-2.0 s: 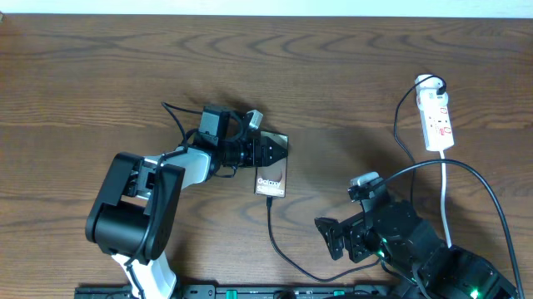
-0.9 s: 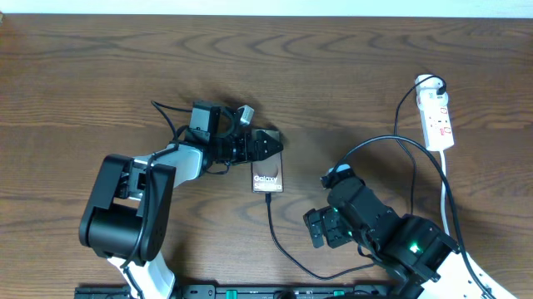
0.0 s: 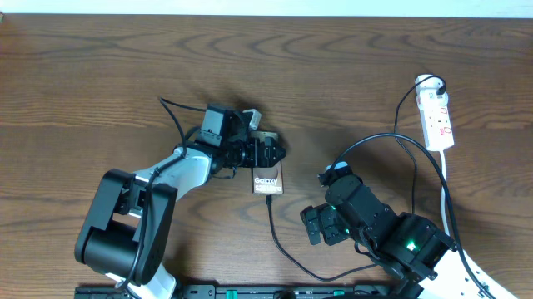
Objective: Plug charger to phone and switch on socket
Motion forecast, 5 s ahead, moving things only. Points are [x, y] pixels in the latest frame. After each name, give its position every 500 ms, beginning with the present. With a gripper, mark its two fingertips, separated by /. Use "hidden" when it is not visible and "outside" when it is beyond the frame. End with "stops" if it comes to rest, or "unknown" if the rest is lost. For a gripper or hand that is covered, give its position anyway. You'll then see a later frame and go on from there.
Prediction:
robot's left gripper: [258, 153]/[285, 153] [258, 152]/[286, 154] [247, 150]/[276, 149] [216, 161]/[250, 160] [176, 184]/[219, 190] [166, 195]/[210, 202] stops
robot's right gripper: [302, 214]/[342, 200] [302, 214]/[342, 200] [297, 215]/[336, 200] [321, 198]/[321, 198] [395, 161]/[395, 161] [470, 139]/[470, 139] [480, 112]/[480, 112] [458, 107]/[458, 107] [448, 106]/[448, 106] [443, 108]/[443, 108] [442, 112]/[442, 112]

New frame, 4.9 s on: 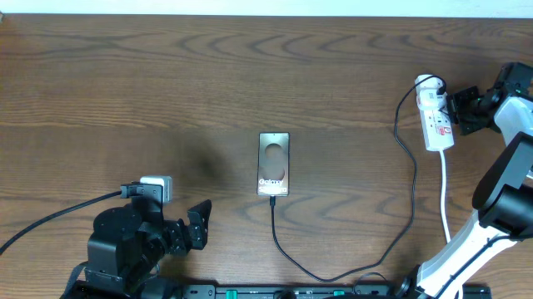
robot's right gripper: [443, 110]/[443, 110] [503, 60]/[503, 60] outside [493, 207]/outside outside outside outside outside [509, 205]/[524, 229] [479, 165]/[501, 177] [432, 157]/[467, 162]

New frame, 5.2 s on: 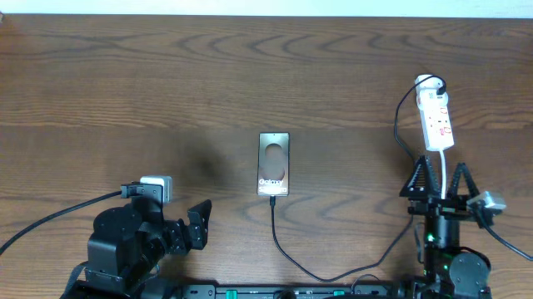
robot's left gripper: [166, 195]/[210, 202] [166, 195]/[210, 202] [166, 195]/[210, 202] [166, 195]/[210, 202] [166, 195]/[210, 202] [160, 196]/[204, 200] [143, 205]/[191, 210] [131, 209]/[180, 211] [137, 166]/[186, 171] [147, 168]/[191, 170] [144, 168]/[188, 170]
robot's right gripper: [421, 157]/[456, 164] [403, 166]/[443, 174] [394, 169]/[440, 170] stops

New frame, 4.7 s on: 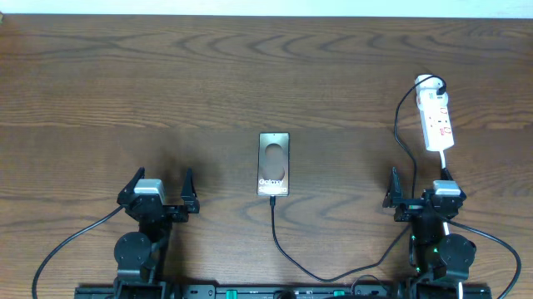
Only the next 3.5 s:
robot's left gripper: [144, 168]/[189, 170] [142, 169]/[186, 170] [132, 170]/[177, 168] stops

